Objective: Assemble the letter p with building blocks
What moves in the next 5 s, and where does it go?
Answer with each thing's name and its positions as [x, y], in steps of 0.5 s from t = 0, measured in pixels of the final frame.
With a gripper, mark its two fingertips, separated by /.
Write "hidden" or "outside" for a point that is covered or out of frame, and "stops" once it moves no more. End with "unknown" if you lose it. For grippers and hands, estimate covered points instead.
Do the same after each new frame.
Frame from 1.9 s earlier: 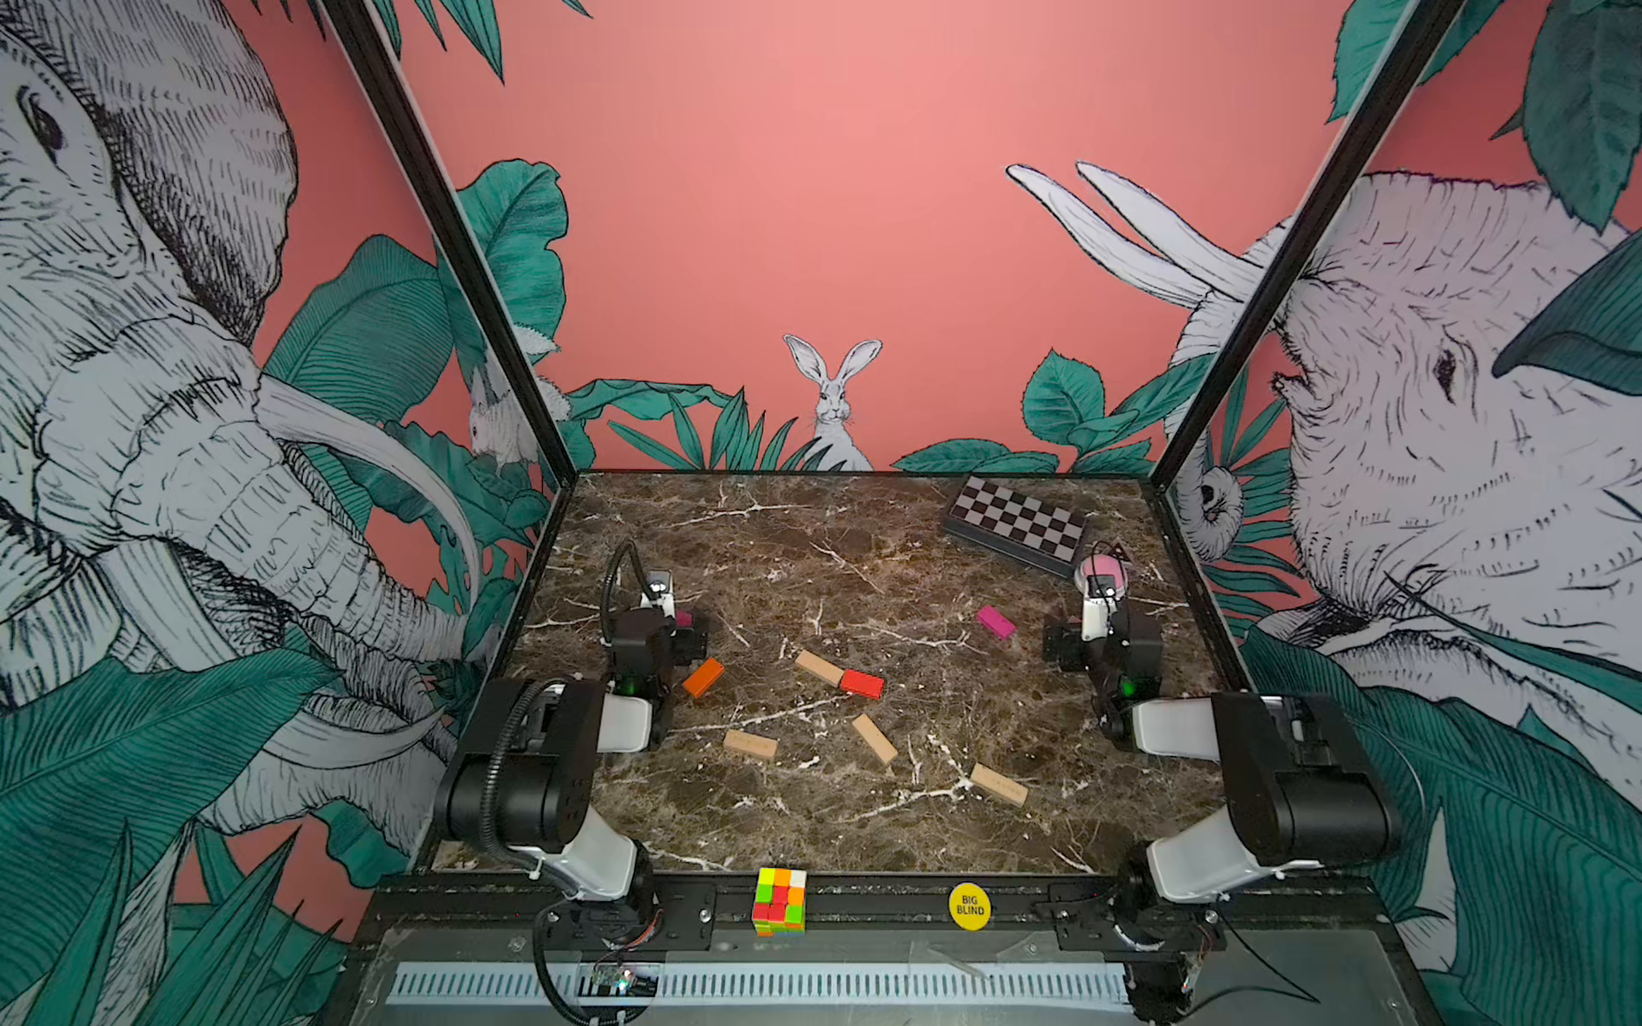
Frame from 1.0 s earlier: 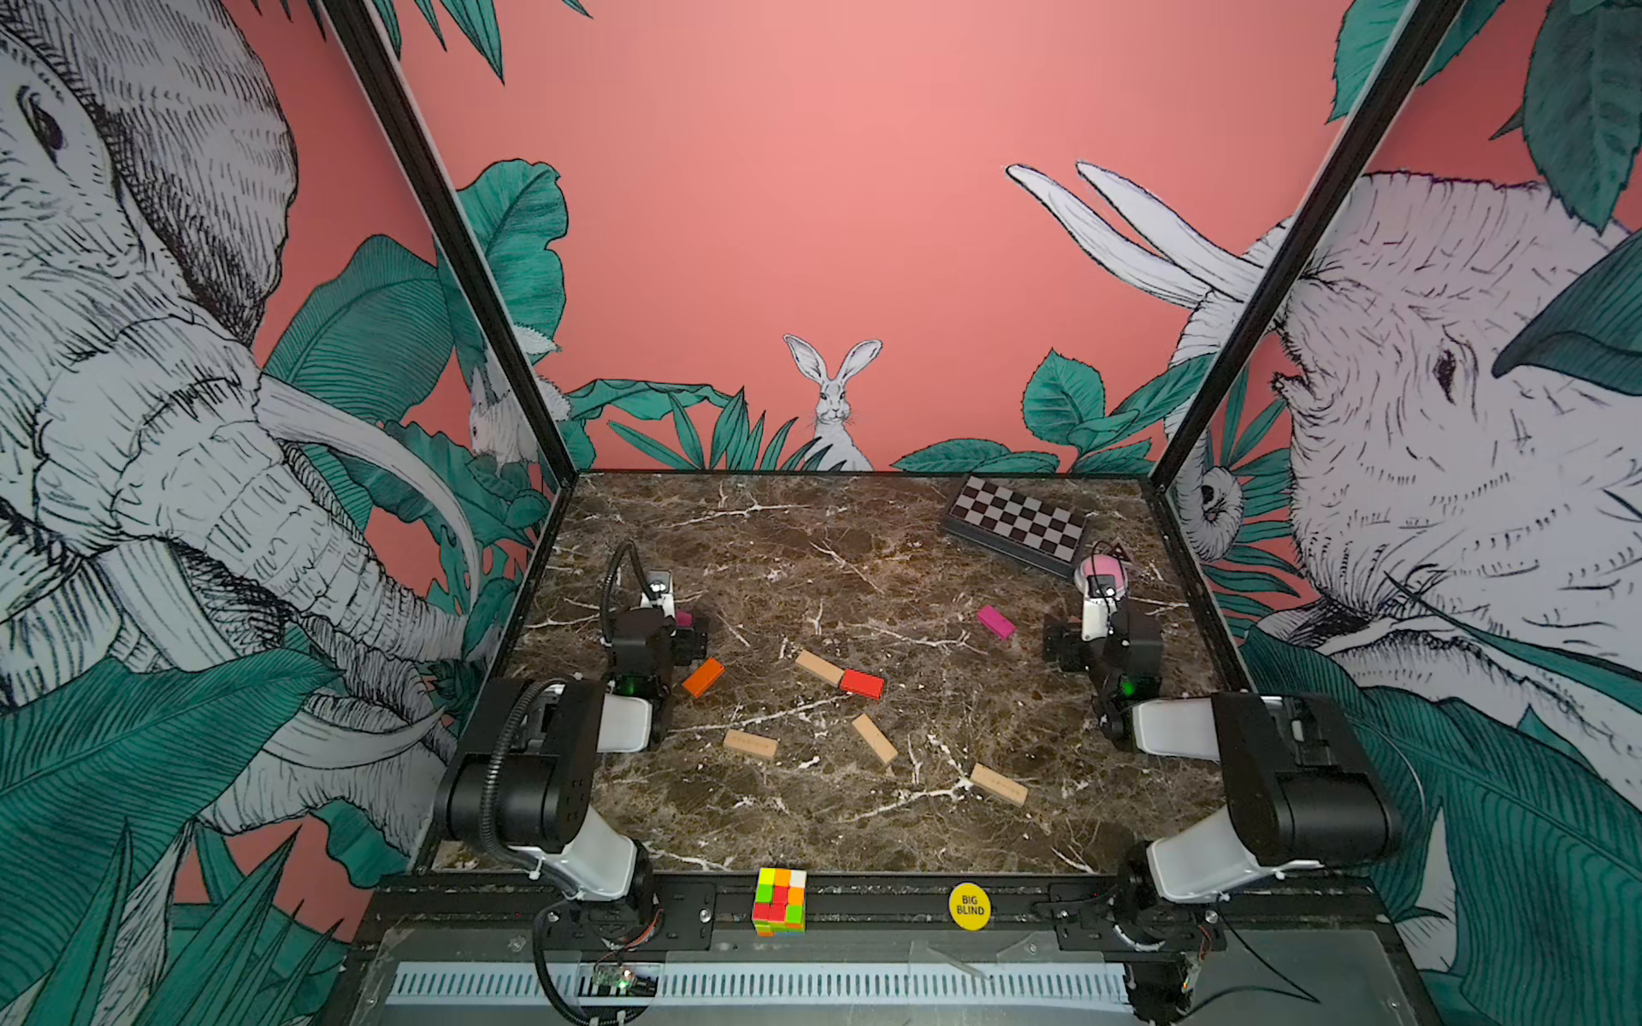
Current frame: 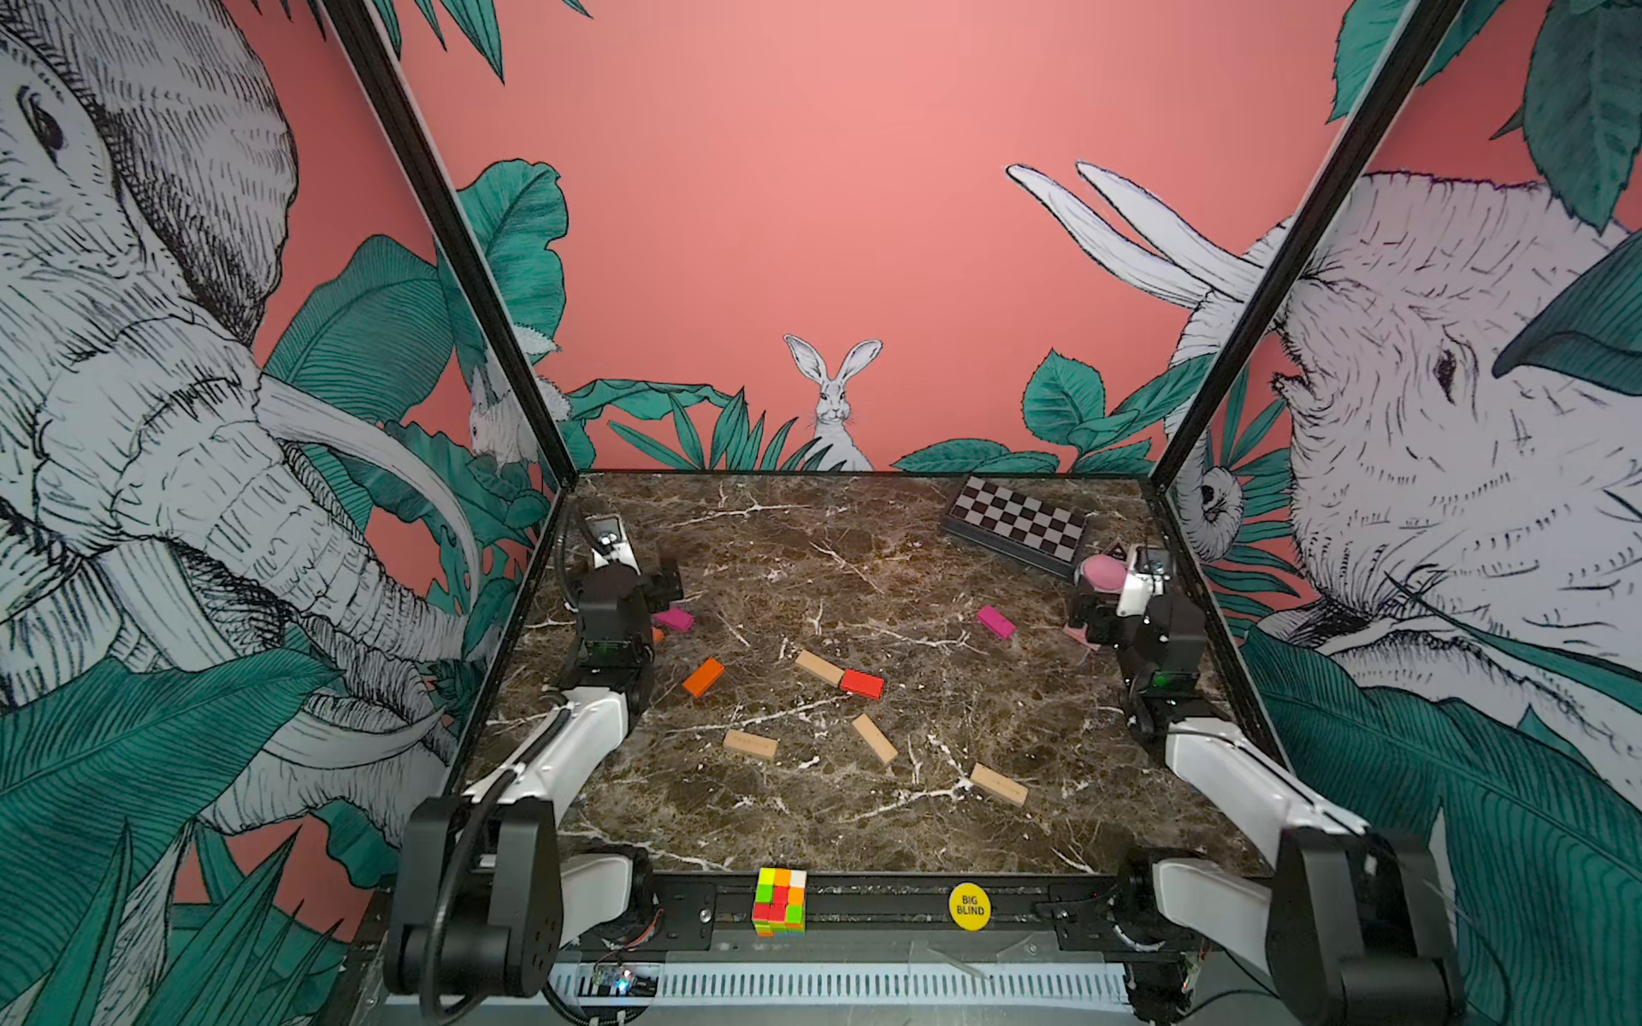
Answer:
robot's left gripper: [590, 564]/[658, 551] [607, 592]/[665, 557] [695, 589]/[746, 571] [788, 607]/[841, 619] [775, 618]/[830, 636] [776, 618]/[830, 636] [776, 618]/[831, 636] [776, 618]/[831, 636] [775, 618]/[830, 636] [777, 621]/[833, 641] [759, 651]/[816, 675]
robot's right gripper: [1079, 580]/[1147, 587] [1153, 561]/[1212, 608] [1122, 612]/[1183, 657] [1078, 626]/[1133, 664] [1061, 614]/[1113, 645] [1070, 618]/[1111, 645] [1066, 617]/[1105, 642] [1066, 618]/[1103, 642] [1048, 603]/[1083, 619] [950, 594]/[987, 598] [922, 619]/[957, 618]

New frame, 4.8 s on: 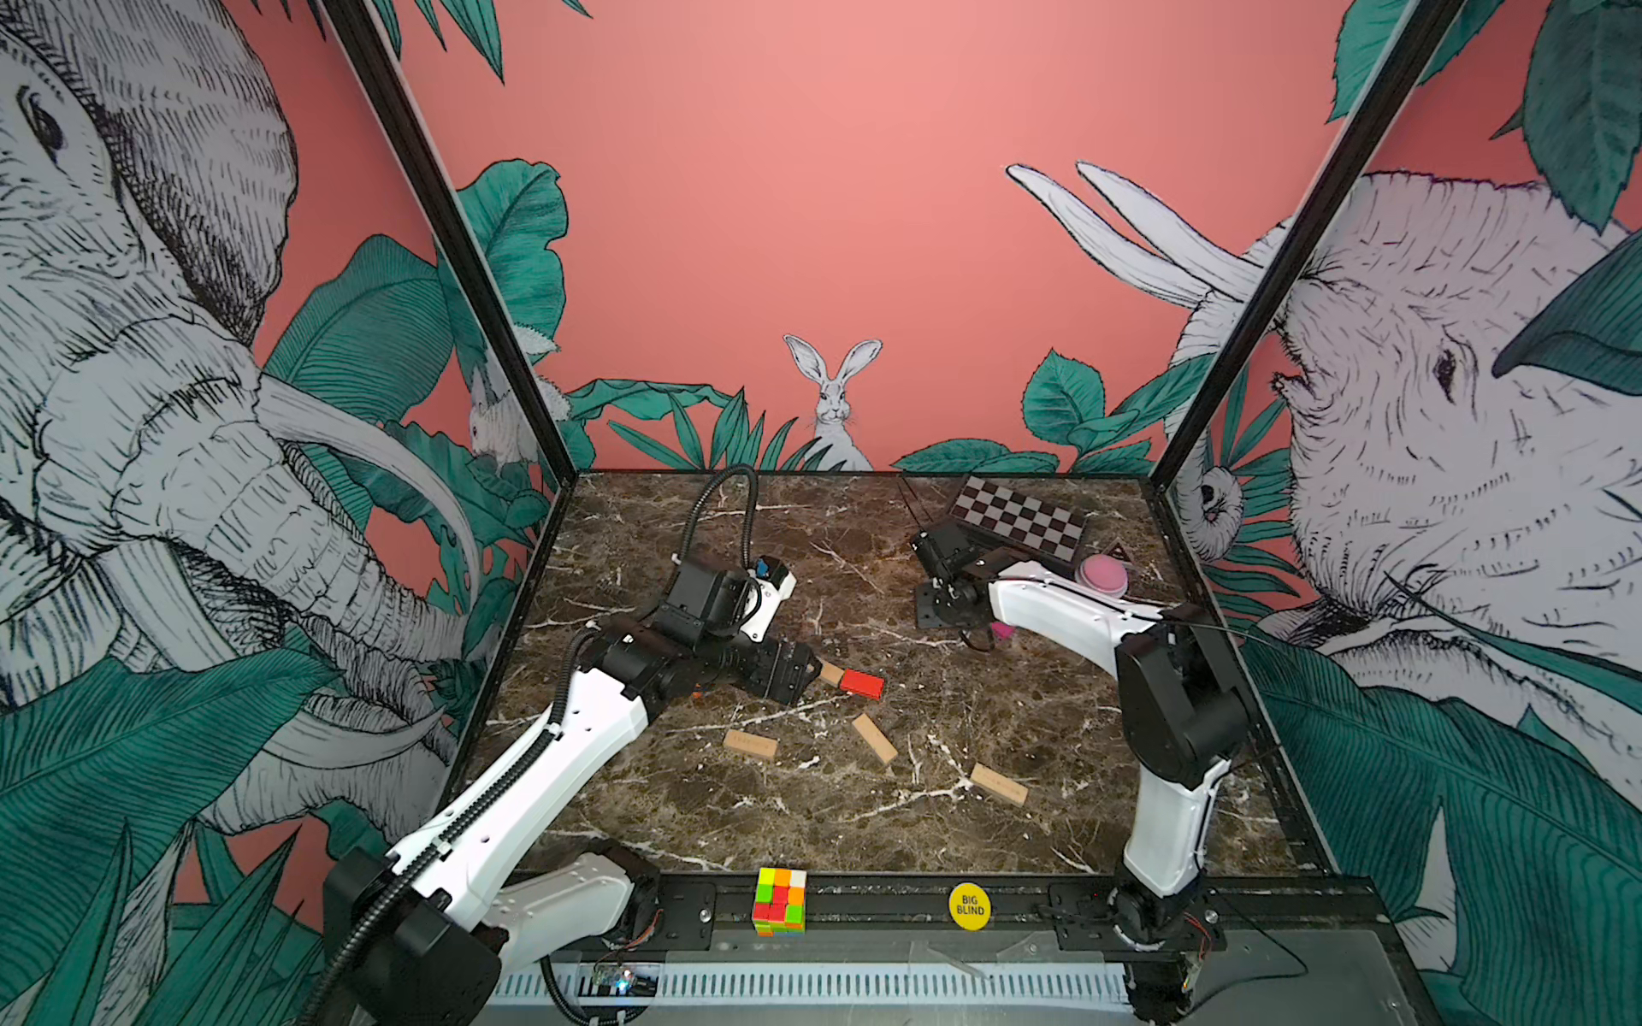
robot's right gripper: [923, 612]/[959, 612] [925, 622]/[960, 621] [934, 625]/[968, 625] [931, 624]/[968, 624] [929, 626]/[977, 628] [979, 593]/[1032, 597] [980, 626]/[1029, 627] [976, 622]/[1020, 623] [979, 621]/[1014, 622] [983, 621]/[1004, 623] [983, 624]/[999, 626]

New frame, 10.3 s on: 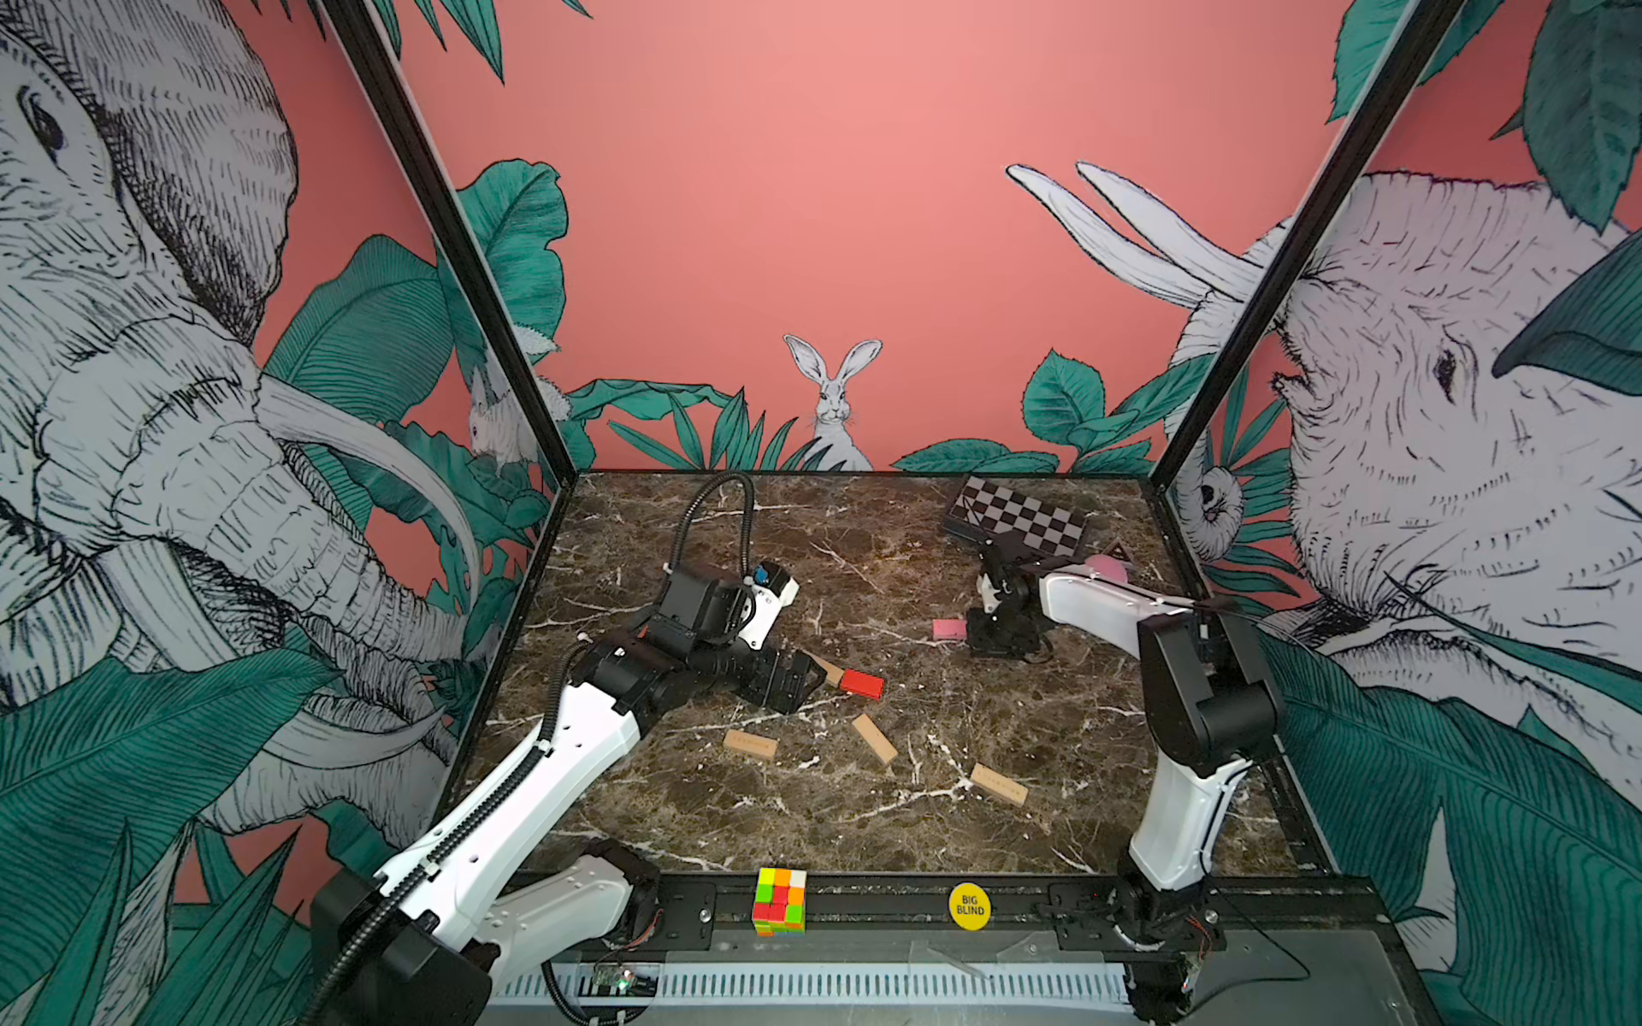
robot's left gripper: [771, 652]/[825, 677] [770, 652]/[824, 677] [770, 652]/[824, 677] [770, 652]/[824, 677] [769, 652]/[824, 677] [770, 652]/[824, 677] [772, 657]/[828, 676] [805, 689]/[865, 703] [813, 682]/[873, 690] [800, 664]/[860, 683] [792, 655]/[851, 678]
robot's right gripper: [974, 653]/[990, 654] [974, 652]/[990, 653] [973, 651]/[990, 652] [963, 651]/[994, 652] [962, 656]/[1002, 657] [972, 658]/[1020, 660] [985, 671]/[1044, 674] [994, 686]/[1055, 691] [972, 745]/[1032, 744] [949, 774]/[1008, 769] [974, 798]/[1022, 793]

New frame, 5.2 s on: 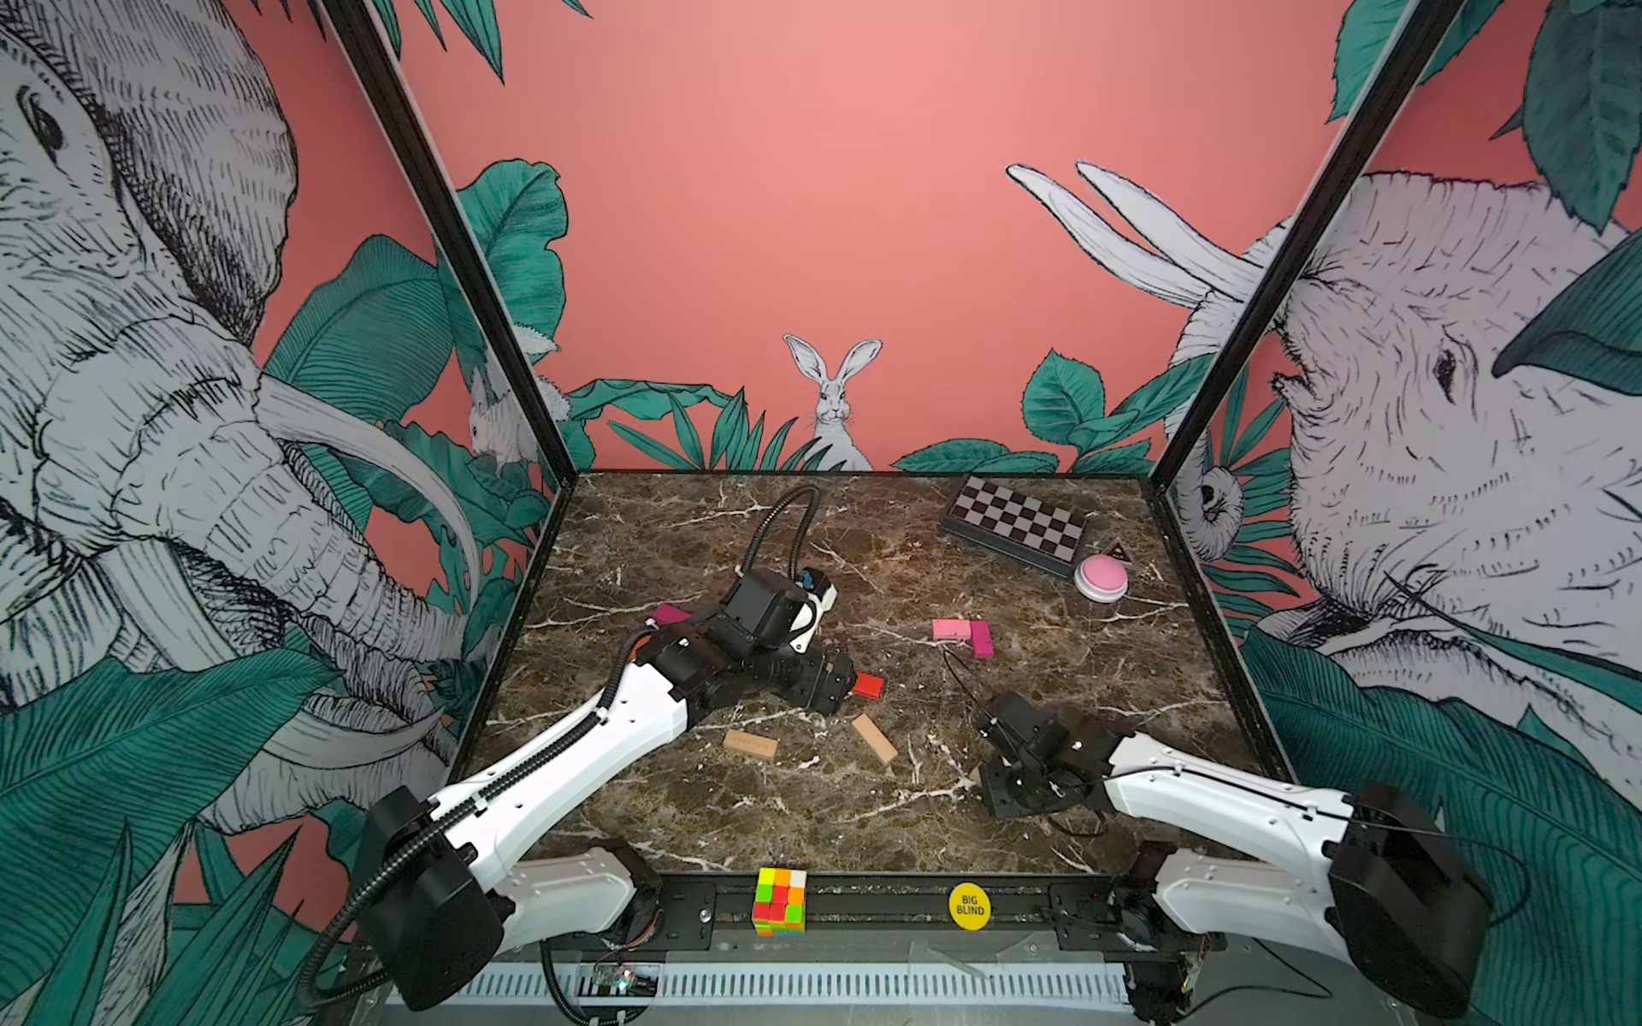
robot's left gripper: [796, 656]/[855, 681] [820, 648]/[873, 678] [801, 654]/[855, 686] [795, 668]/[850, 697] [799, 671]/[853, 699] [801, 671]/[855, 698] [800, 674]/[855, 698] [855, 671]/[889, 678] [912, 673]/[916, 673] [929, 666]/[932, 666] [931, 665]/[934, 665]
robot's right gripper: [983, 798]/[1020, 794] [966, 773]/[984, 770] [927, 691]/[942, 690] [935, 683]/[950, 683] [936, 675]/[950, 675] [932, 666]/[947, 666] [924, 668]/[953, 669] [986, 636]/[1026, 644] [1003, 667]/[1055, 682] [986, 678]/[1040, 695] [978, 693]/[1003, 705]

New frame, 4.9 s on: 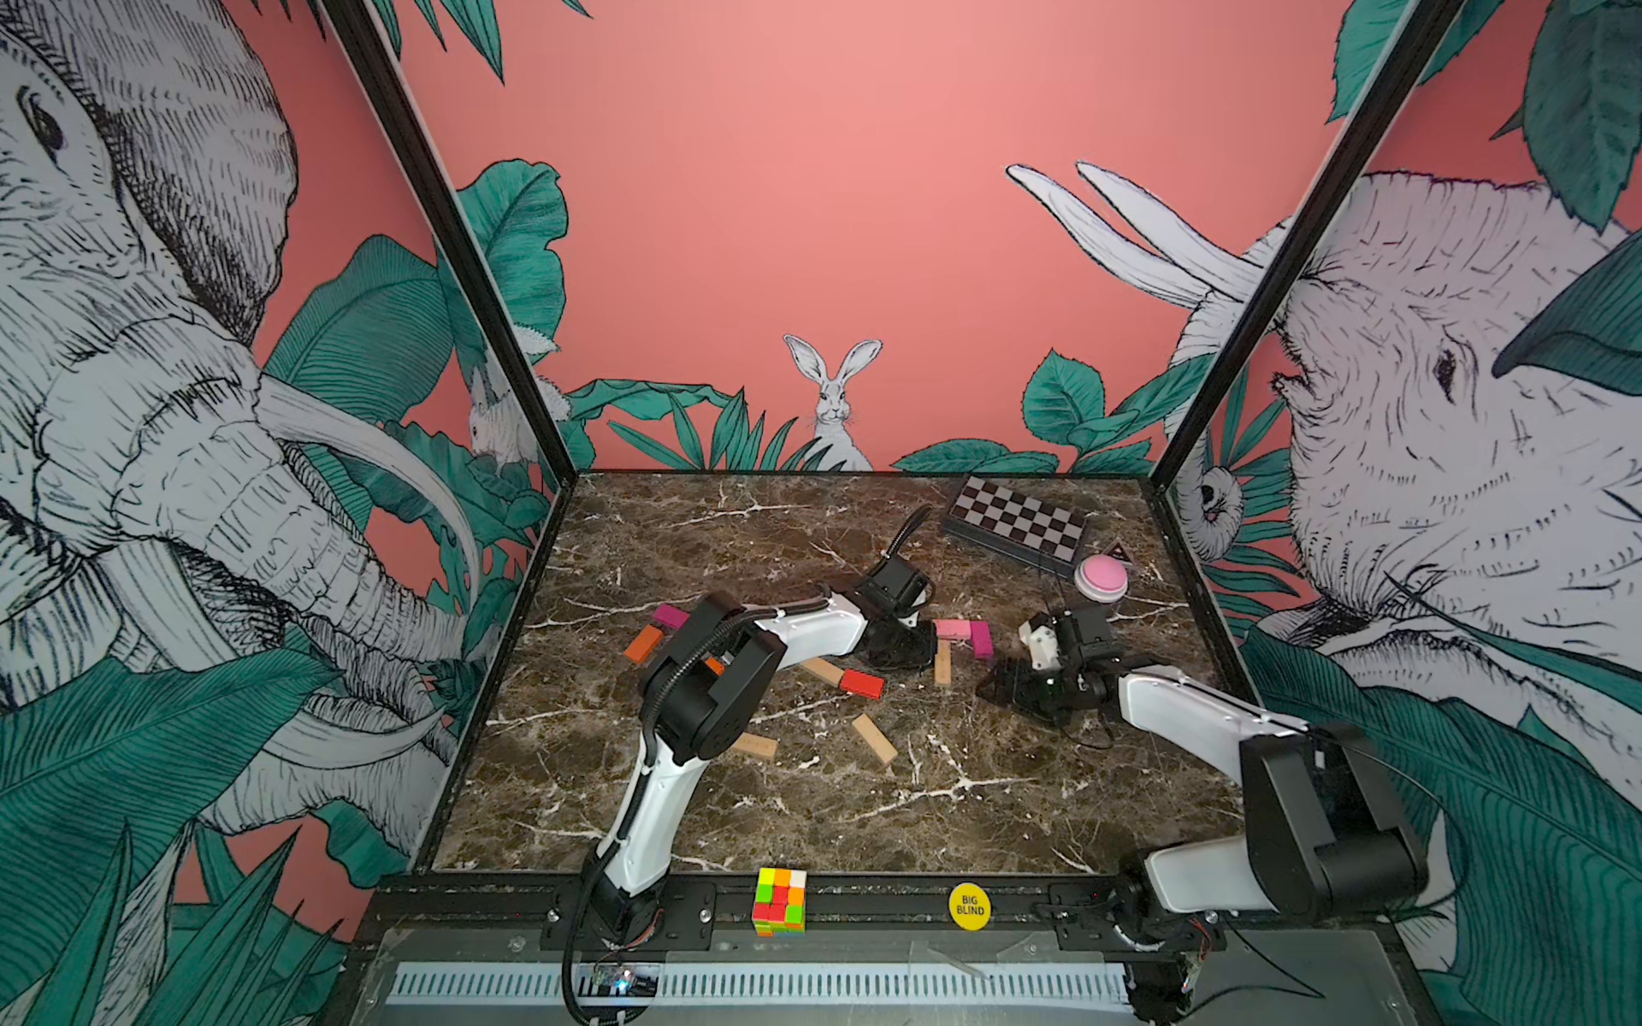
robot's right gripper: [977, 691]/[1010, 706] [976, 658]/[992, 667] [963, 654]/[968, 656] [954, 652]/[958, 654] stops

